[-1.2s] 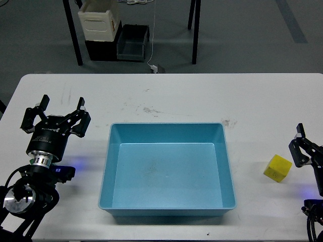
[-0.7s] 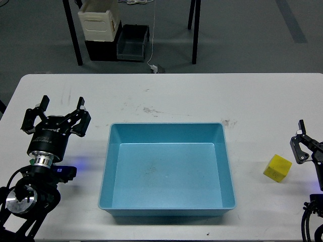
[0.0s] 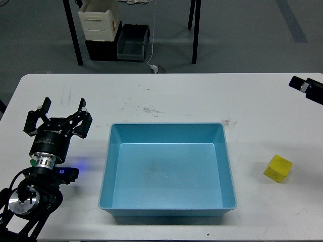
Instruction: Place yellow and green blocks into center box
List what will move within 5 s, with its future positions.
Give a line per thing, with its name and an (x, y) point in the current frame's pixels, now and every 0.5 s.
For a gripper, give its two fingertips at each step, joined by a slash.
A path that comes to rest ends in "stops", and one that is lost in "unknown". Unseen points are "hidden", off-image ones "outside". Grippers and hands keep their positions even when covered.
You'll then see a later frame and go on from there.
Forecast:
yellow block: (278, 168) (278, 168) (278, 168) (278, 168) (279, 168) (277, 167) (255, 148) (211, 126) (193, 159) (182, 176) (182, 176)
left gripper: (48, 98)/(83, 99) (48, 98)/(83, 99) (47, 99)/(82, 99) (47, 100)/(82, 100) (47, 101)/(82, 101) (46, 102)/(81, 102) (32, 98)/(68, 97) (6, 83)/(35, 80) (0, 69)/(7, 66) outside outside
right gripper: (291, 82)/(309, 81) (298, 137)/(307, 156) (286, 152)/(272, 176) (283, 148)/(269, 172) (283, 146)/(269, 170) (285, 155)/(272, 175) (261, 137)/(249, 155) (218, 114)/(206, 137) (202, 130)/(191, 153) (216, 91)/(203, 110) (269, 74)/(263, 76)

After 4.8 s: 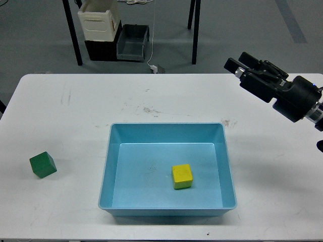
green block: (43, 165) (43, 165) (43, 165) (43, 165) (45, 156) (46, 126) (117, 120) (150, 158) (152, 175) stops
left gripper: outside (57, 138)/(36, 123) (51, 161)/(32, 145) (52, 174)/(35, 157) (58, 163)/(40, 147) (57, 132)/(38, 117) (126, 128)/(109, 109) (161, 164)/(150, 143) (176, 155)/(167, 133) (106, 66)/(127, 85) (31, 88)/(72, 99)
right gripper: (243, 55)/(227, 64) (313, 106)/(322, 98) (315, 110)/(322, 100) (316, 115)/(322, 103) (317, 117)/(322, 104) (317, 117)/(322, 103) (313, 122)/(322, 105) (301, 123)/(319, 101) (288, 110)/(313, 89) (271, 93)/(312, 79) (279, 111)/(321, 106)

